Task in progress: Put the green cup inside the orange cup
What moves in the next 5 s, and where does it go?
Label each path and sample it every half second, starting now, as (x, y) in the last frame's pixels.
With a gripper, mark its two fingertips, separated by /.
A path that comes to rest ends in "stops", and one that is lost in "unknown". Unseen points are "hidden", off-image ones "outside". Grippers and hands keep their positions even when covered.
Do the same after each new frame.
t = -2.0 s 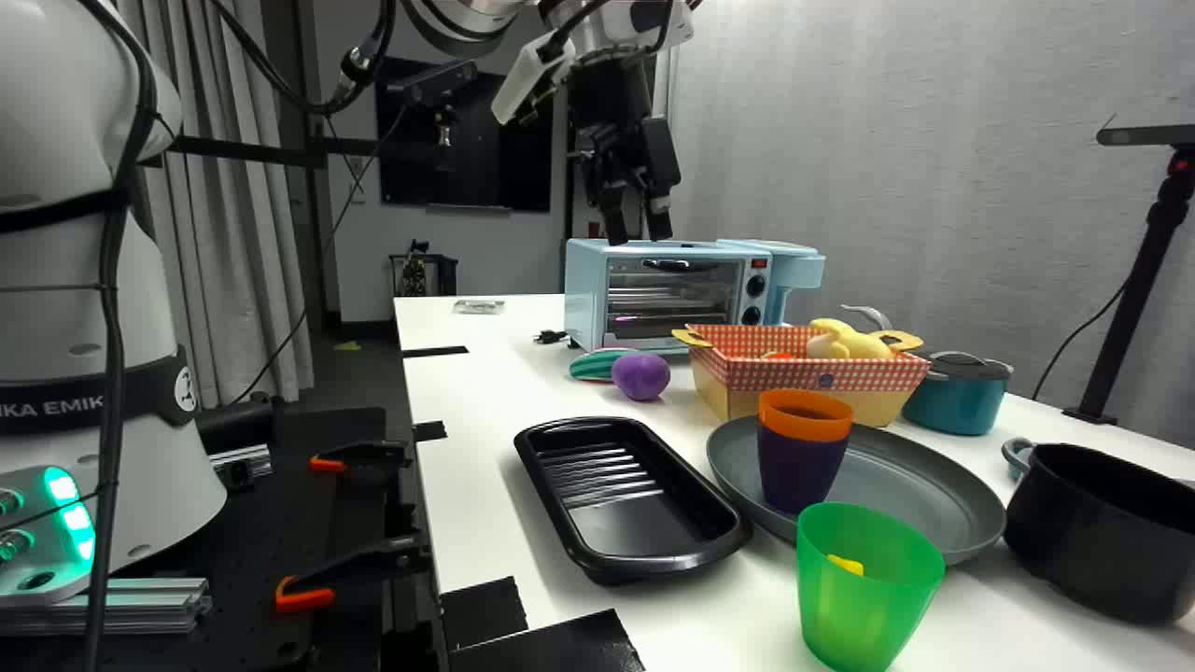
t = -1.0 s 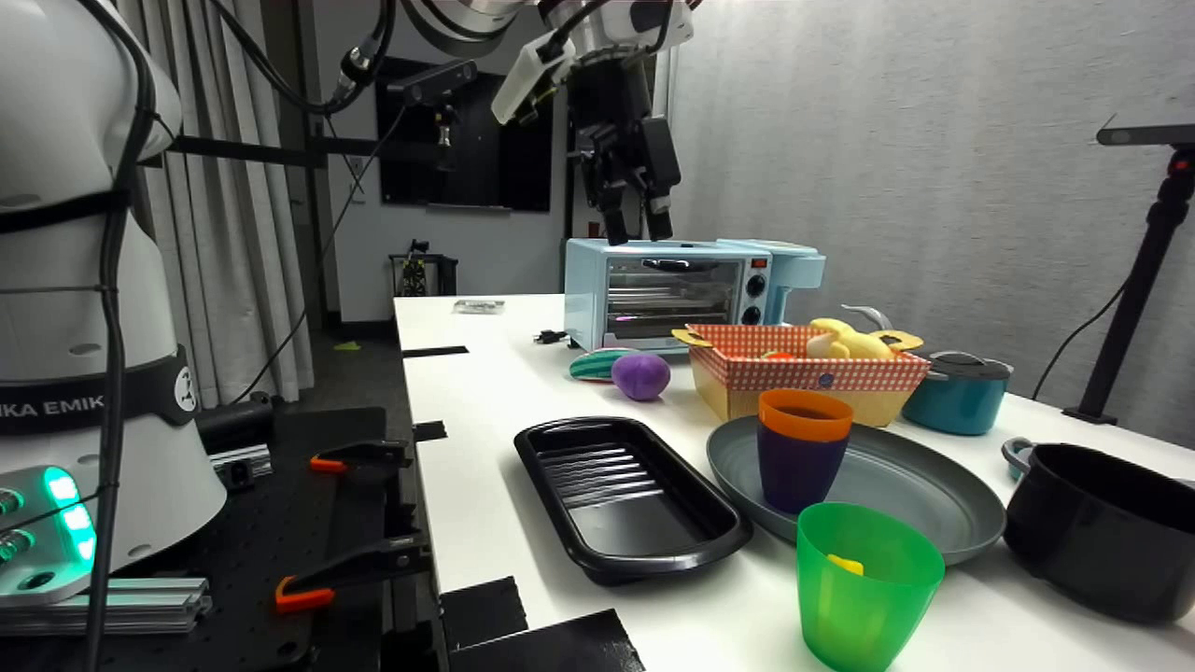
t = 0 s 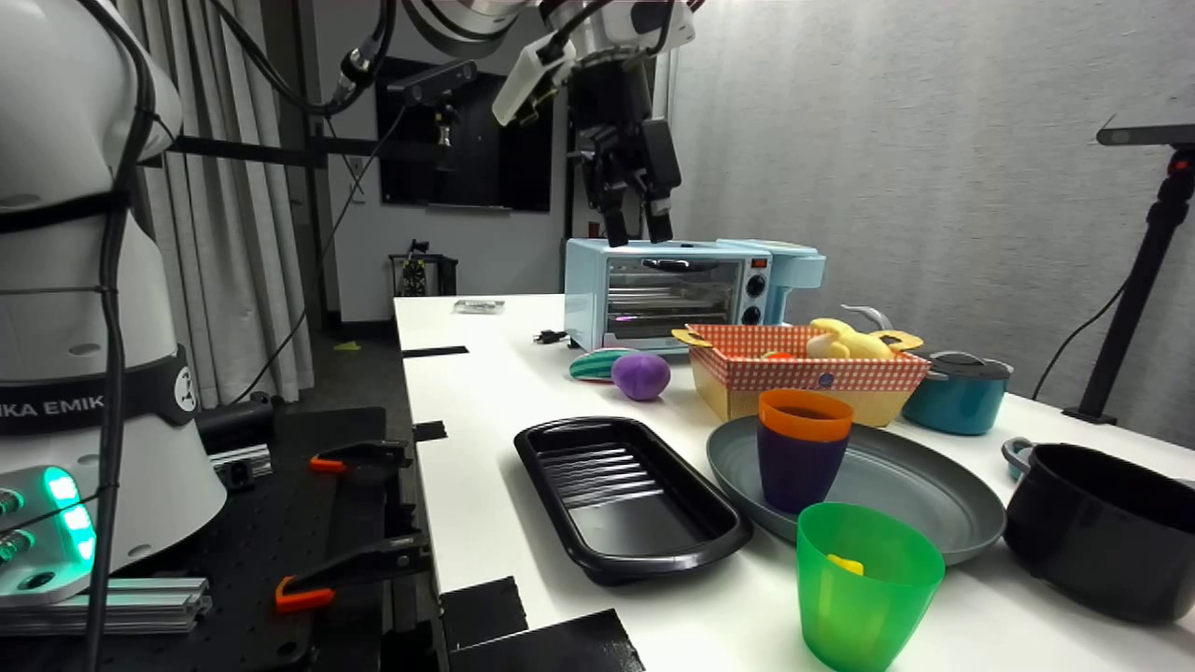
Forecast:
small yellow toy: (850, 601) (850, 601) (850, 601) (850, 601) (850, 601) (850, 601) (850, 601) (850, 601) (850, 601) (851, 605) (870, 616)
gripper: (662, 240)/(622, 245) (678, 253)/(640, 260) (700, 282)/(667, 291) (714, 322)/(690, 327) (717, 321)/(693, 325) (710, 365)/(694, 363) (787, 436)/(766, 426) (870, 519)/(845, 491) (878, 581)/(860, 542) (841, 627)/(838, 583) (835, 629)/(835, 612)

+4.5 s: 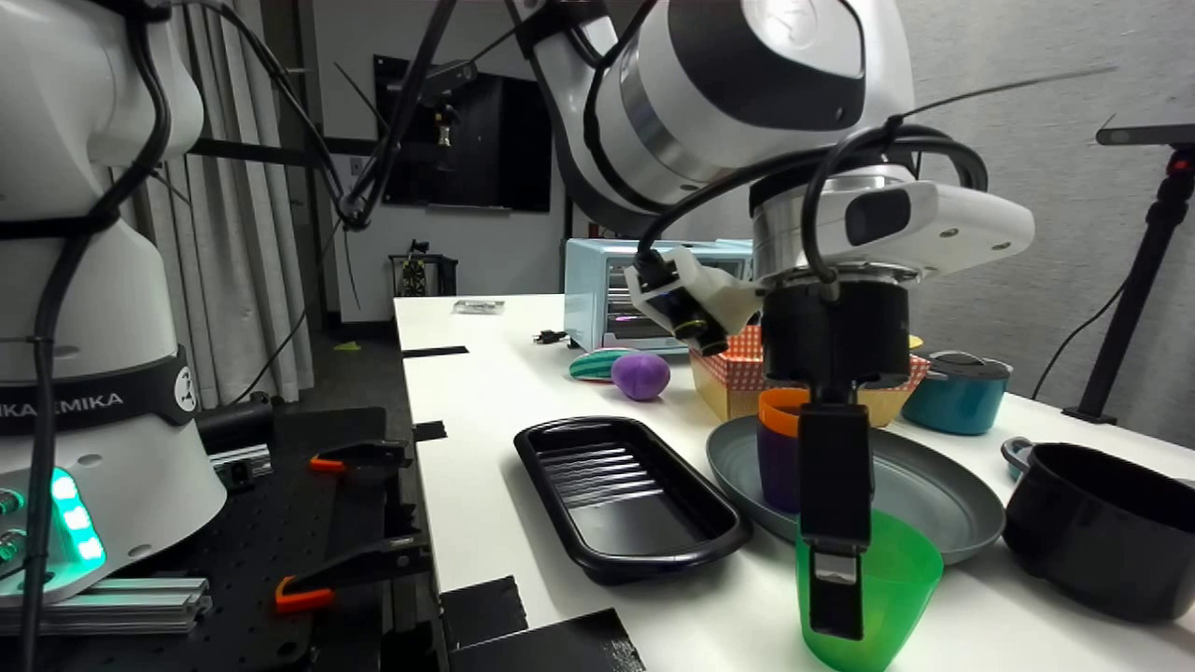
green translucent cup: (866, 586) (885, 597) (904, 609) (941, 566) (999, 429) (984, 356) (954, 315) (896, 288) (850, 299) (797, 314) (801, 328)
small yellow toy: (851, 605) (871, 617) (891, 629) (932, 583) (995, 450) (983, 374) (955, 333) (897, 303) (848, 312) (793, 327) (796, 341)
gripper: (838, 630)/(836, 587) (836, 629)/(836, 614) (907, 594)/(906, 592) (950, 539)/(949, 538) (1010, 397)/(1008, 398) (998, 324)/(996, 325) (974, 289)/(972, 290) (905, 264)/(904, 264) (854, 278)/(853, 278) (799, 294)/(799, 294) (776, 328)/(776, 328)

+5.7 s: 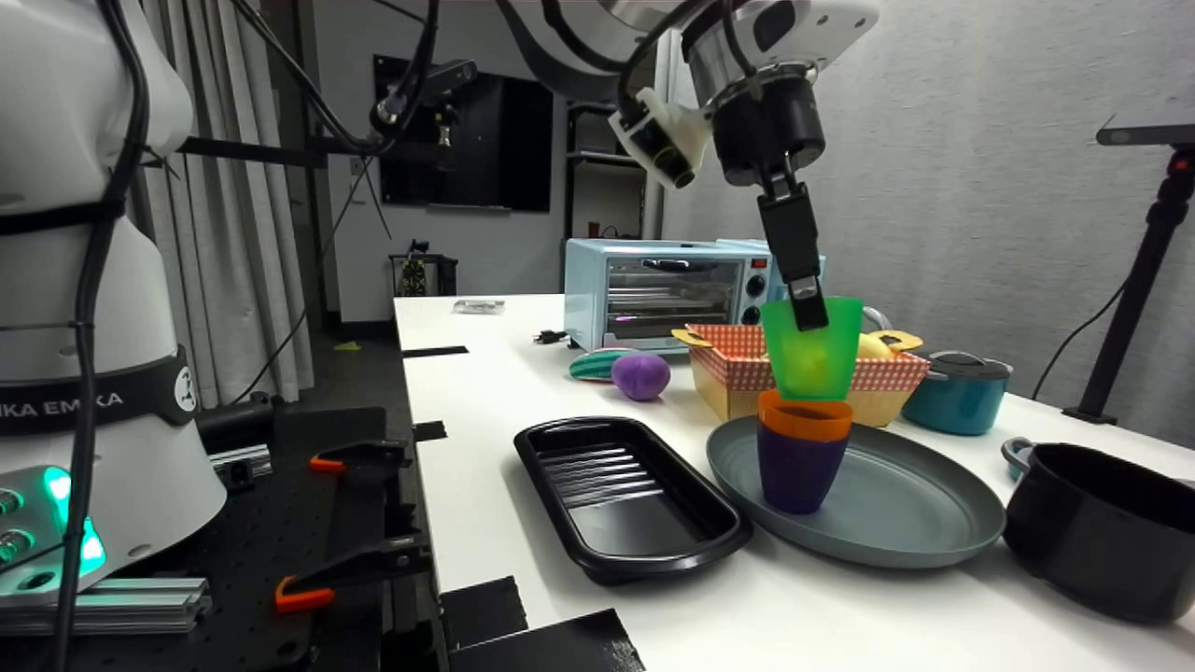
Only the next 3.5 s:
green translucent cup: (812, 347) (812, 372) (807, 381) (799, 420) stops
small yellow toy: (807, 360) (806, 383) (803, 390) (795, 431) stops
gripper: (815, 328)/(815, 327) (817, 352)/(817, 351) (815, 359)/(814, 359) (816, 356)/(806, 353) (828, 335)/(802, 333) (826, 301)/(786, 301) (788, 258)/(749, 264) (741, 233)/(708, 242)

